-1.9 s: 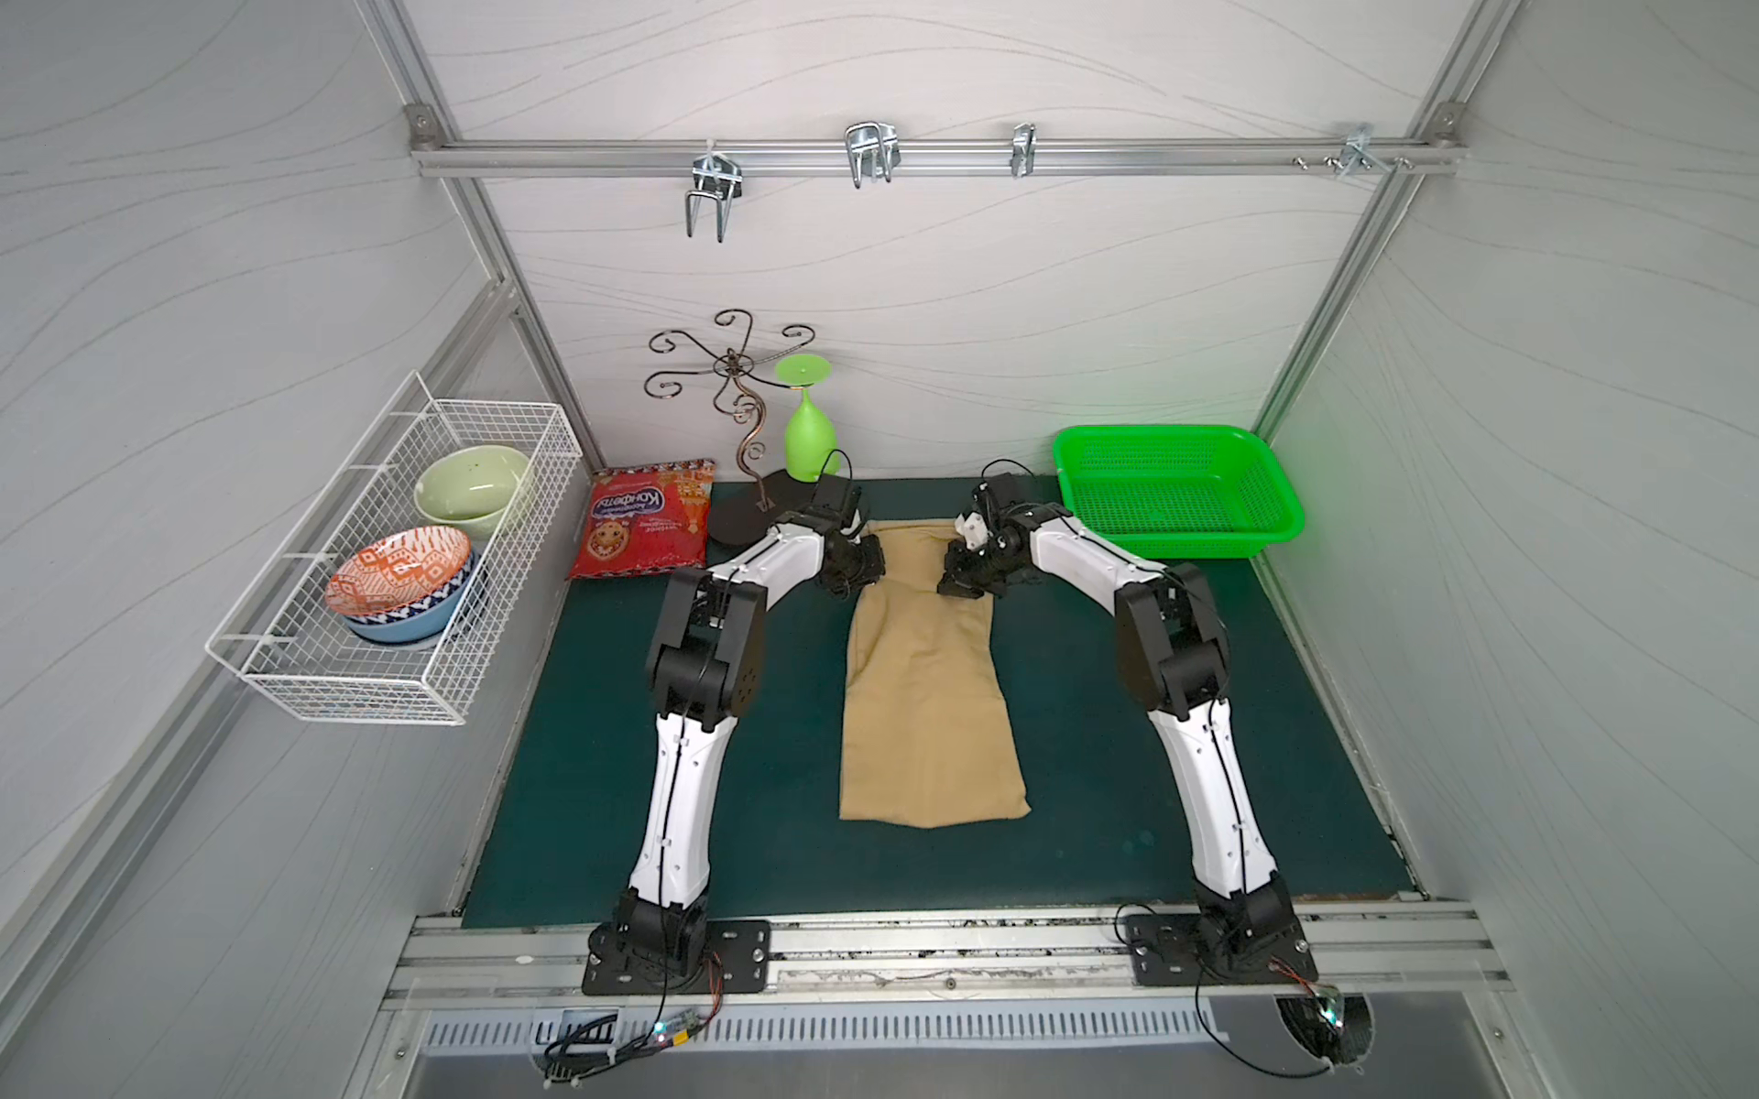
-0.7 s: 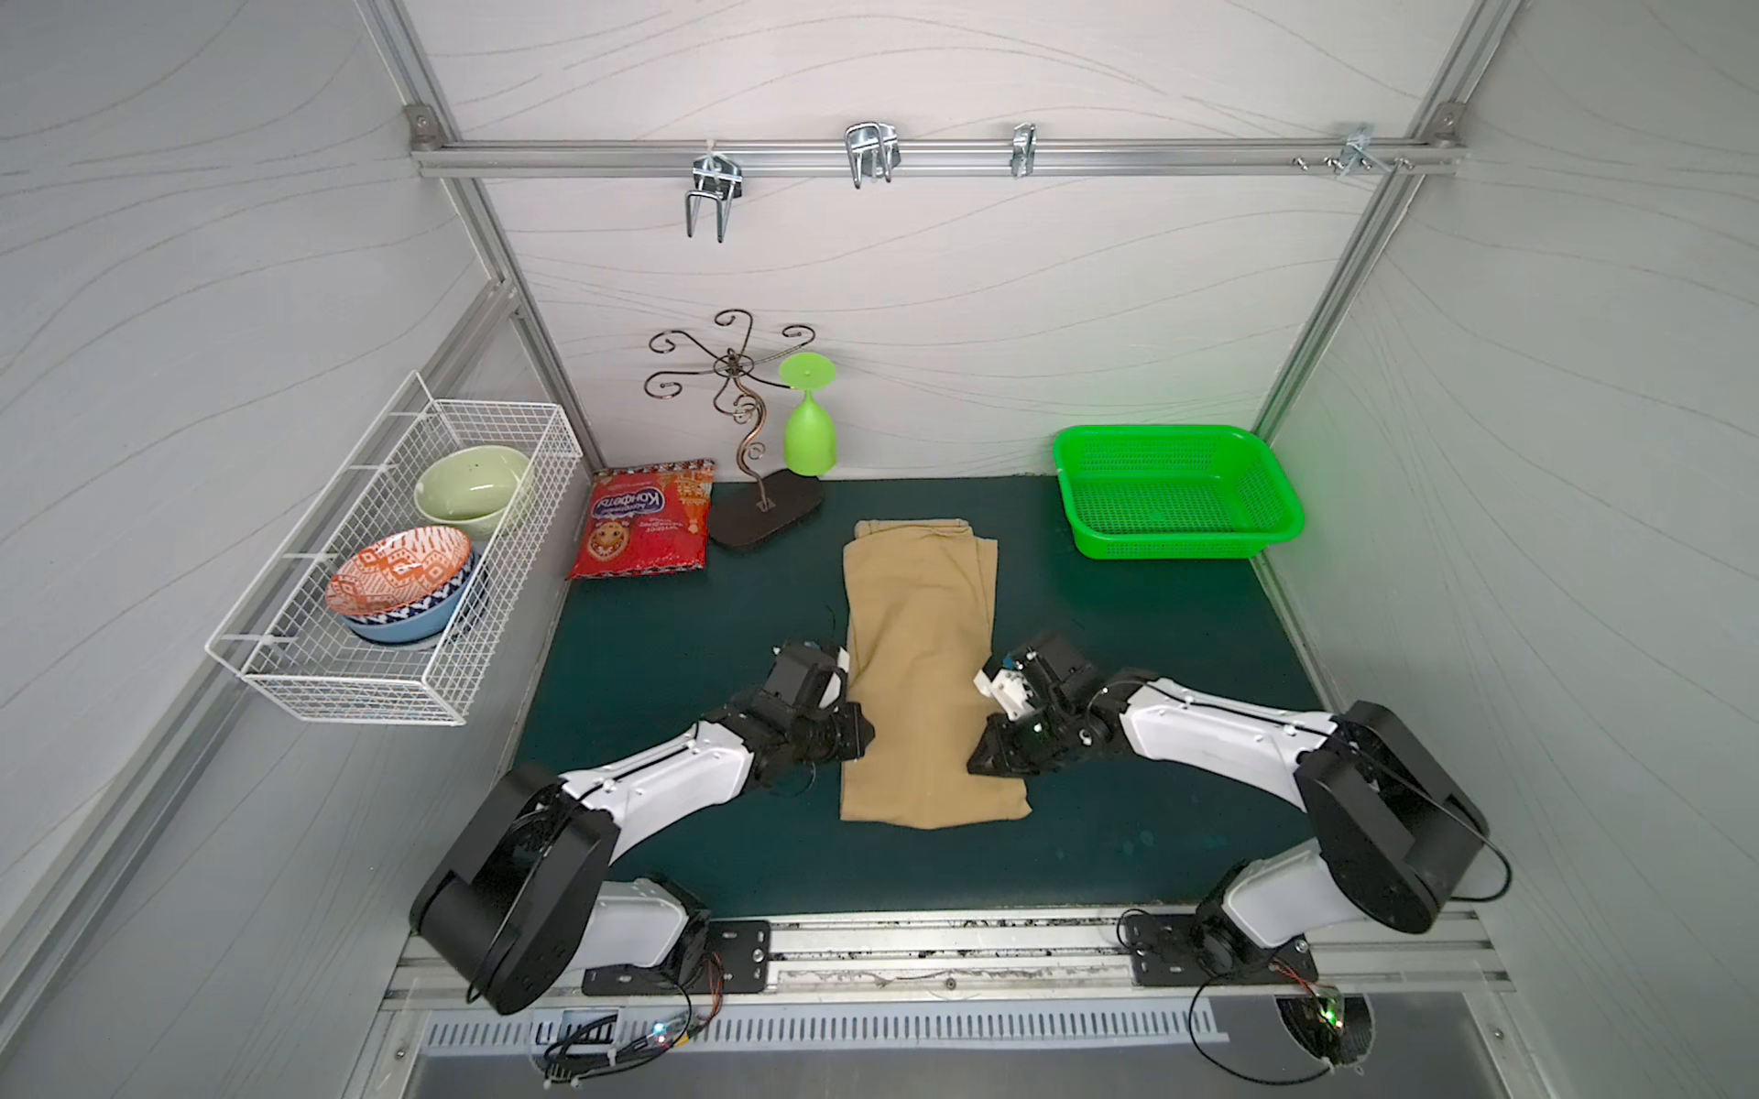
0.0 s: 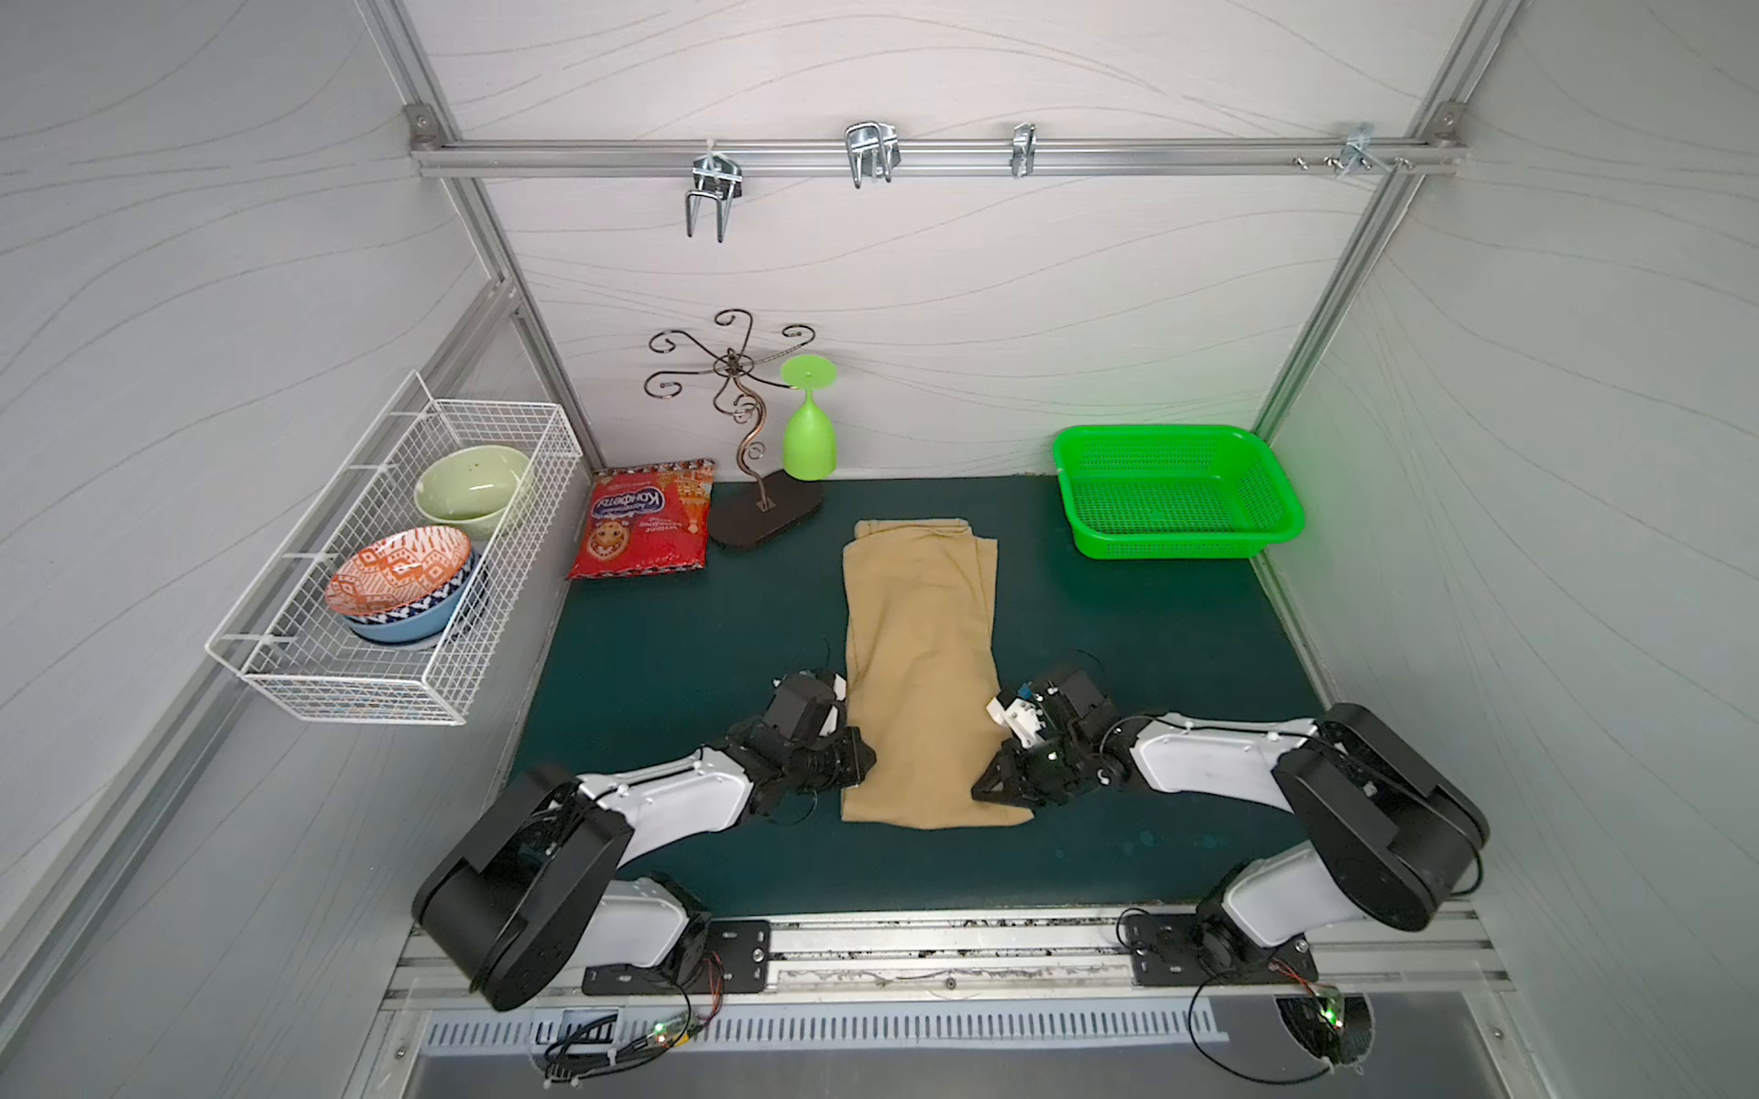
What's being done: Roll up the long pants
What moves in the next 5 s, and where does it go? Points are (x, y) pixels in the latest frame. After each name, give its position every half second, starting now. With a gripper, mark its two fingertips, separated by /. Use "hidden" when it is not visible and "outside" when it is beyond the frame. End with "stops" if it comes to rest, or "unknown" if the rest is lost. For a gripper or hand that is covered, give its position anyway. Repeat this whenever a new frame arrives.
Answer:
tan long pants: (923, 679) (923, 679) (923, 679) (923, 679) (923, 679) (925, 687) (928, 701) (929, 713) stops
robot's left gripper: (869, 759)/(876, 758) (867, 806)/(868, 806) (859, 803)/(860, 803) (822, 735)/(823, 734) (826, 748)/(827, 748) (870, 754)/(871, 754) (892, 783)/(892, 783) (873, 782)/(874, 782) (903, 778)/(904, 778) (905, 813)/(906, 813) (874, 788)/(875, 788)
robot's right gripper: (976, 793)/(980, 793) (985, 786)/(992, 786) (966, 805)/(998, 780) (943, 844)/(954, 771) (919, 833)/(916, 781) (912, 835)/(912, 835) (924, 854)/(924, 854) (903, 817)/(903, 817) (918, 843)/(918, 843) (921, 835)/(921, 835) (908, 777)/(908, 777)

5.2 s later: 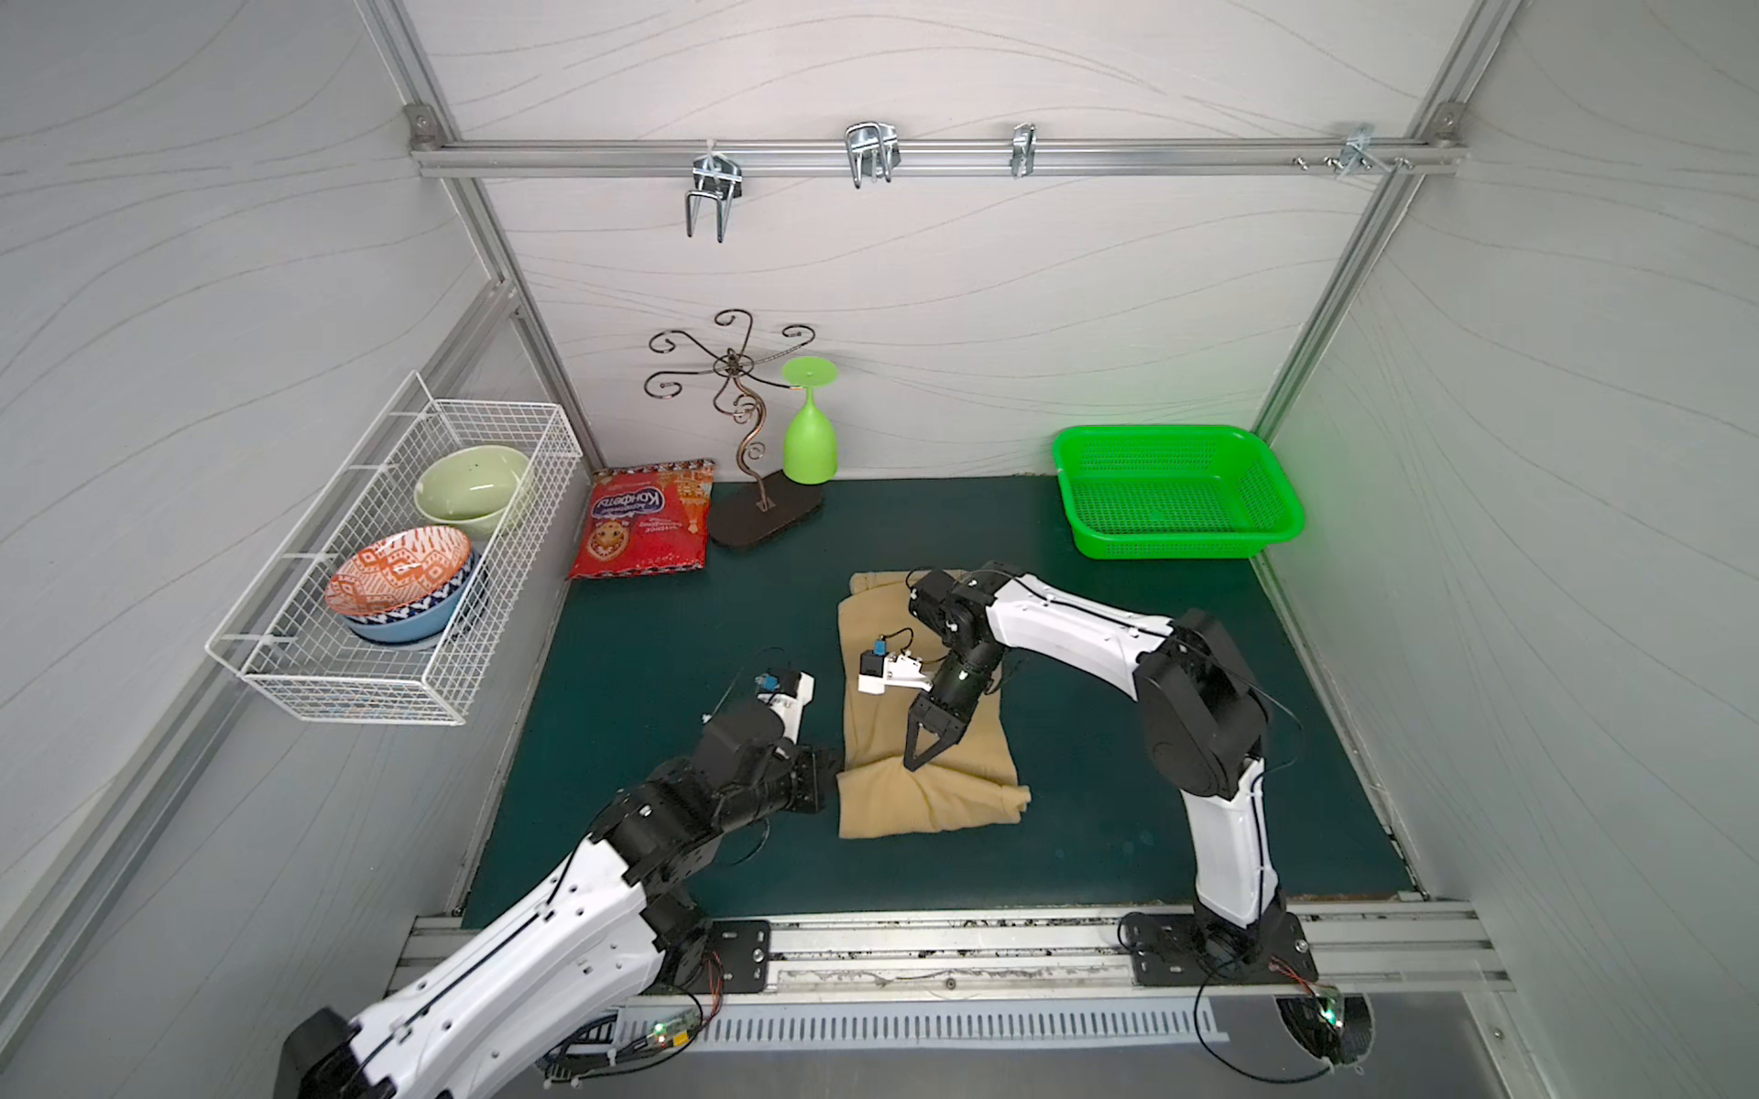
robot's left gripper: (844, 756)/(845, 756) (884, 784)/(885, 784) (868, 768)/(869, 768) (867, 765)/(867, 765) (863, 768)/(865, 768) (843, 760)/(844, 760) (817, 753)/(818, 753) (821, 722)/(823, 721) (843, 713)/(845, 713) (896, 724)/(898, 724) (894, 712)/(895, 712)
robot's right gripper: (911, 765)/(911, 765) (913, 758)/(916, 754) (938, 729)/(956, 708) (935, 785)/(946, 776) (912, 855)/(934, 799) (882, 810)/(898, 762) (883, 806)/(885, 800) (927, 800)/(929, 797) (920, 732)/(923, 733) (918, 725)/(927, 726) (928, 742)/(942, 728)

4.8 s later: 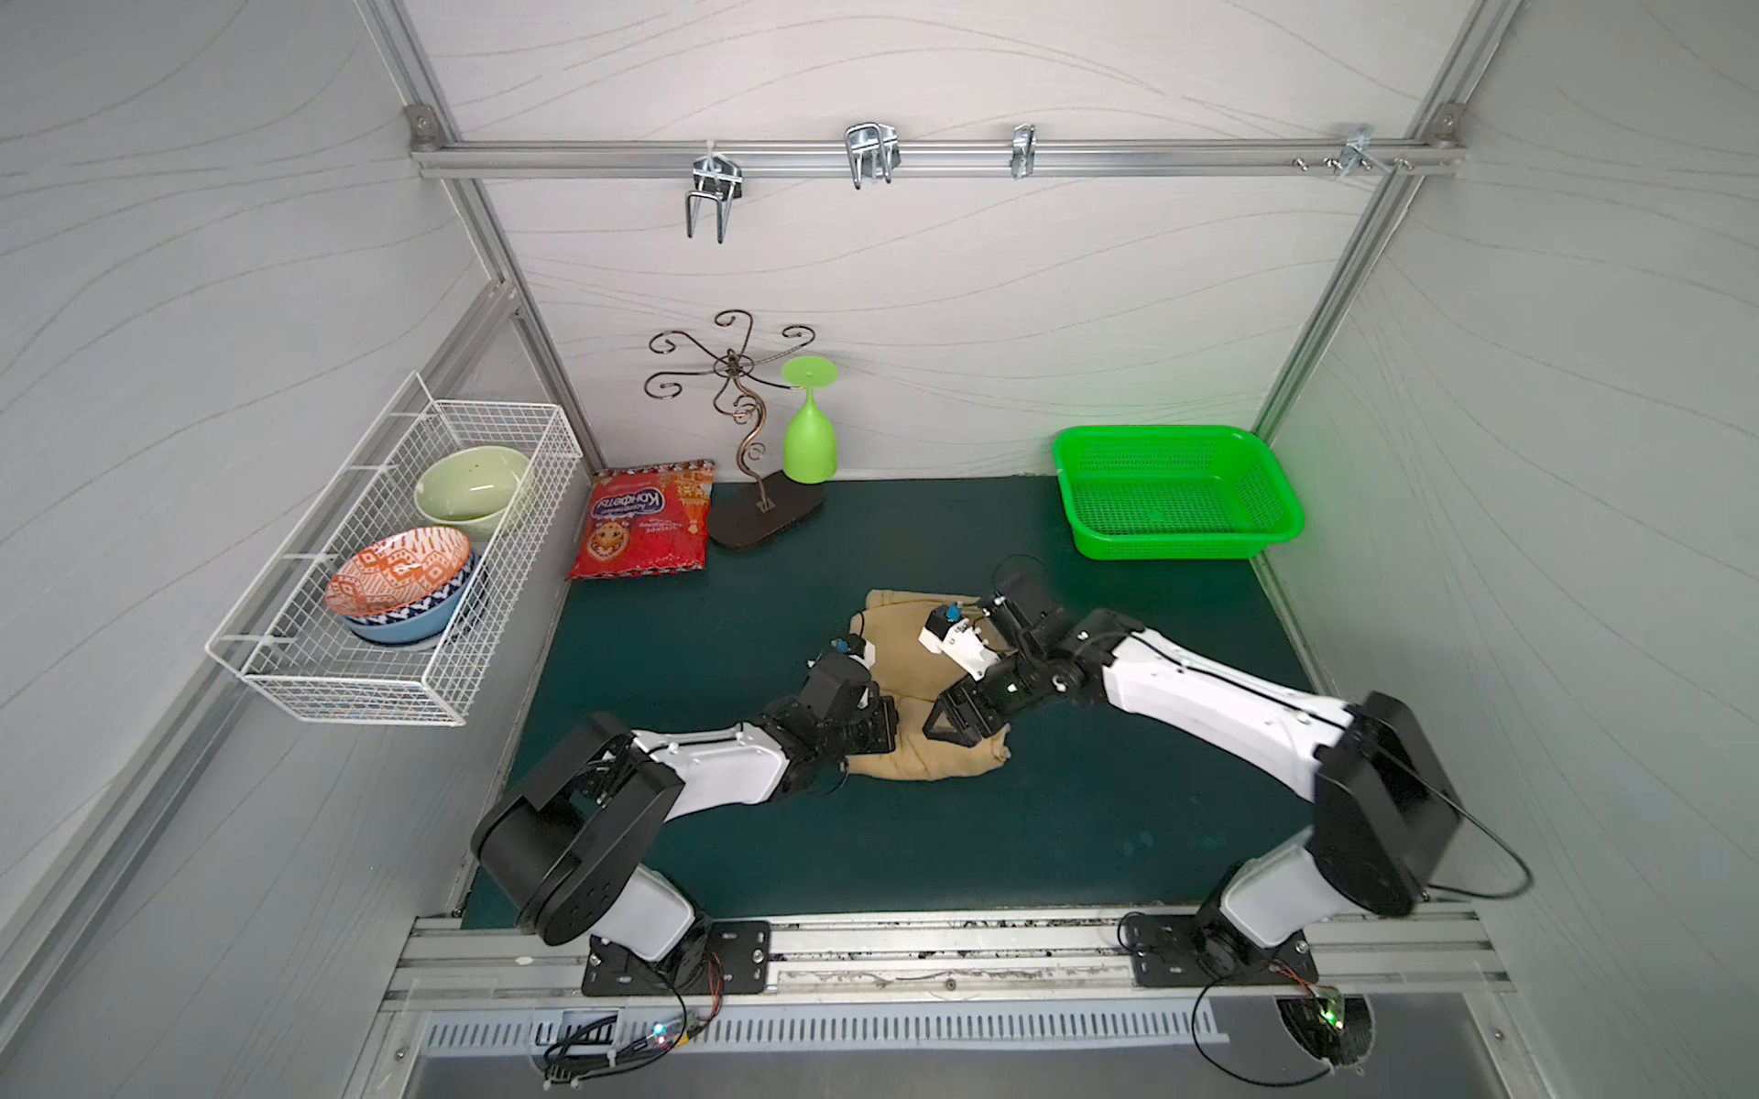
robot's left gripper: (895, 713)/(896, 713) (893, 710)/(894, 710) (885, 707)/(886, 707) (877, 703)/(878, 703) (878, 703)/(879, 703) (839, 691)/(850, 689) (770, 704)/(818, 684) (825, 686)/(862, 682) (855, 682)/(890, 678) (856, 684)/(891, 679) (839, 675)/(888, 667)
robot's right gripper: (927, 730)/(954, 708) (941, 756)/(951, 749) (926, 785)/(956, 748) (929, 764)/(945, 704) (902, 750)/(910, 695) (906, 741)/(908, 731) (913, 762)/(916, 755) (892, 733)/(896, 731) (895, 736)/(909, 727) (906, 779)/(927, 714) (908, 723)/(911, 712)

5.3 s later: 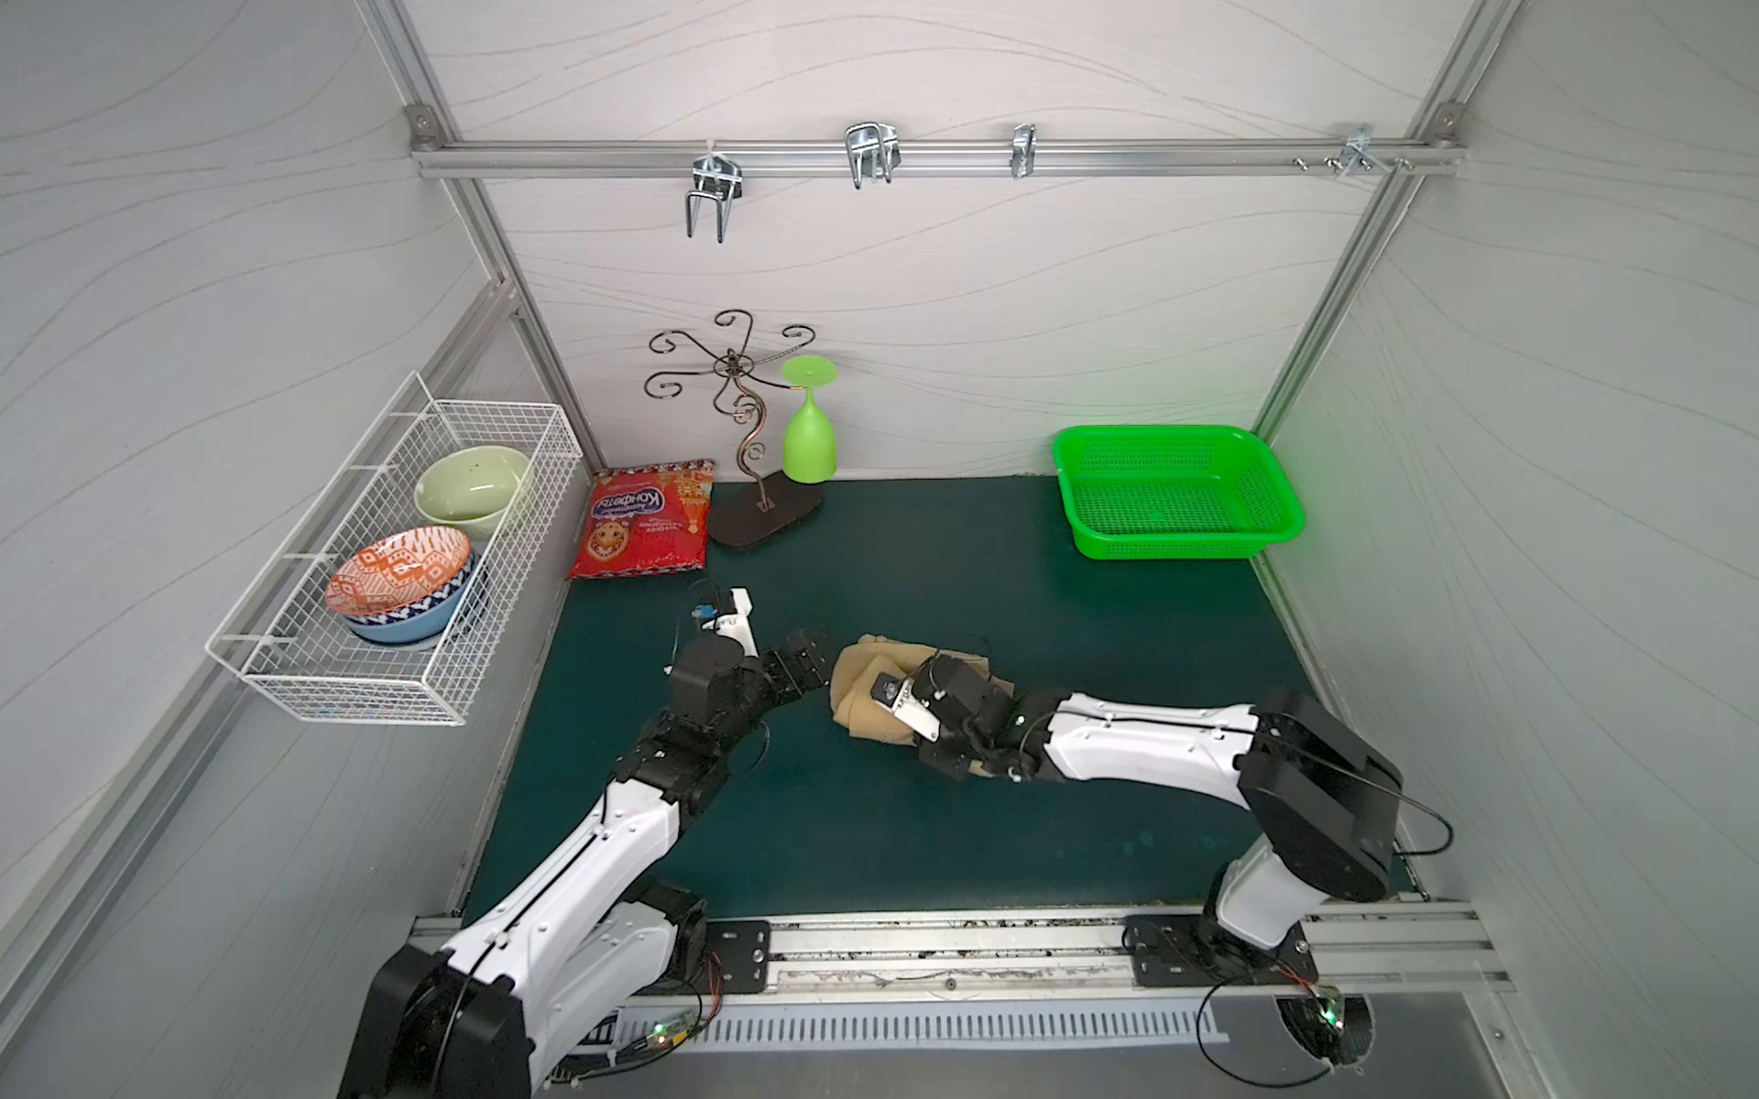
tan long pants: (921, 701) (925, 697) (929, 694) (931, 692) (930, 690) (928, 689) (926, 687) (920, 680) (913, 672) (907, 665) (939, 653)
robot's left gripper: (782, 648)/(834, 632) (783, 698)/(835, 687) (857, 643)/(902, 645) (885, 643)/(914, 645) (880, 644)/(912, 646) (879, 643)/(912, 645) (877, 644)/(910, 645) (876, 644)/(910, 646) (860, 638)/(895, 638) (817, 645)/(871, 637) (777, 649)/(831, 633)
robot's right gripper: (920, 729)/(927, 715) (927, 693)/(934, 689) (920, 700)/(927, 698) (917, 703)/(943, 686) (928, 731)/(966, 670) (939, 703)/(956, 679) (920, 715)/(960, 671) (923, 718)/(955, 662) (911, 704)/(934, 666) (901, 692)/(922, 667) (921, 665)/(941, 647)

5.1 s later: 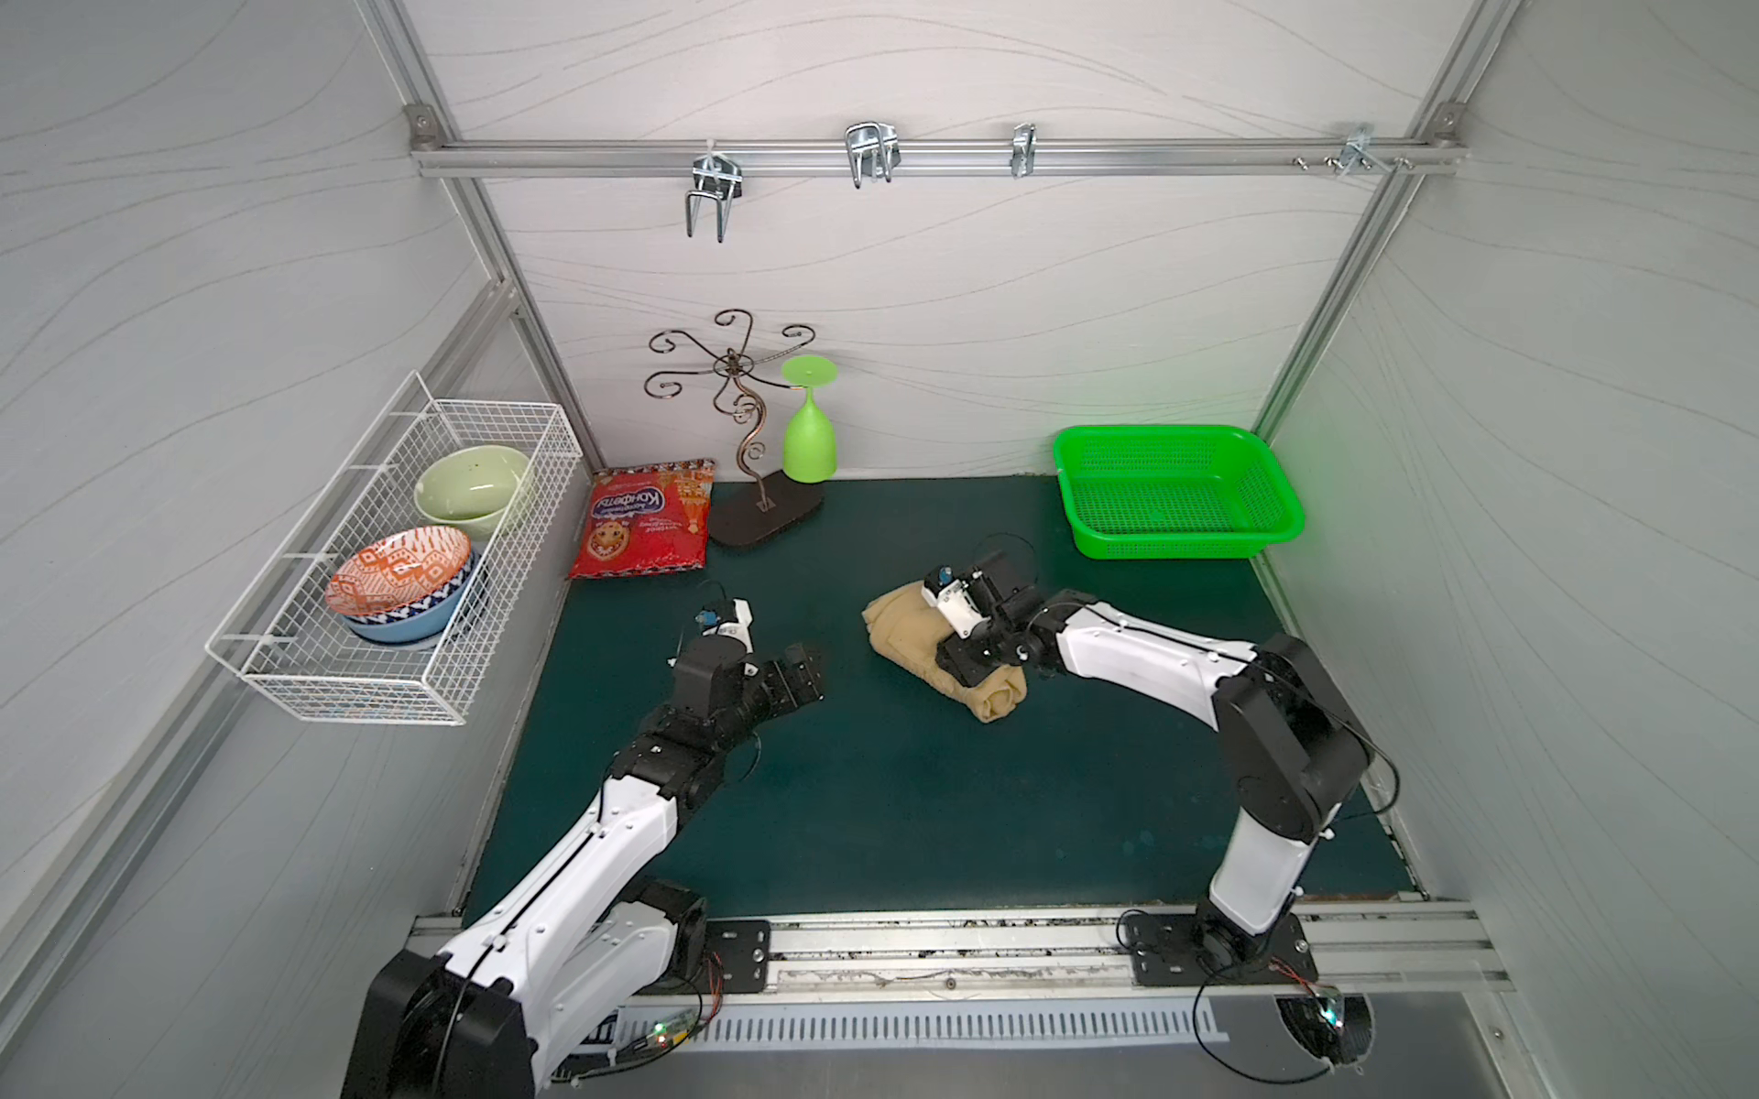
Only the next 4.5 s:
tan long pants: (945, 651) (1044, 558) (1113, 512) (1165, 476) (1152, 479) (1138, 481) stops
robot's left gripper: (767, 665)/(823, 648) (744, 677)/(803, 657) (745, 698)/(804, 678) (748, 702)/(807, 681) (752, 692)/(811, 671) (718, 636)/(777, 609) (632, 637)/(695, 601) (660, 665)/(726, 651) (678, 615)/(742, 607) (682, 627)/(745, 620)
robot's right gripper: (941, 658)/(962, 642) (1056, 539)/(1077, 533) (1217, 440)/(1237, 436) (1161, 471)/(1176, 467) (1127, 483)/(1140, 484) (1130, 484)/(1161, 491) (1158, 467)/(1216, 476) (1140, 634)/(1204, 639) (1135, 630)/(1197, 630) (1103, 627)/(1160, 623)

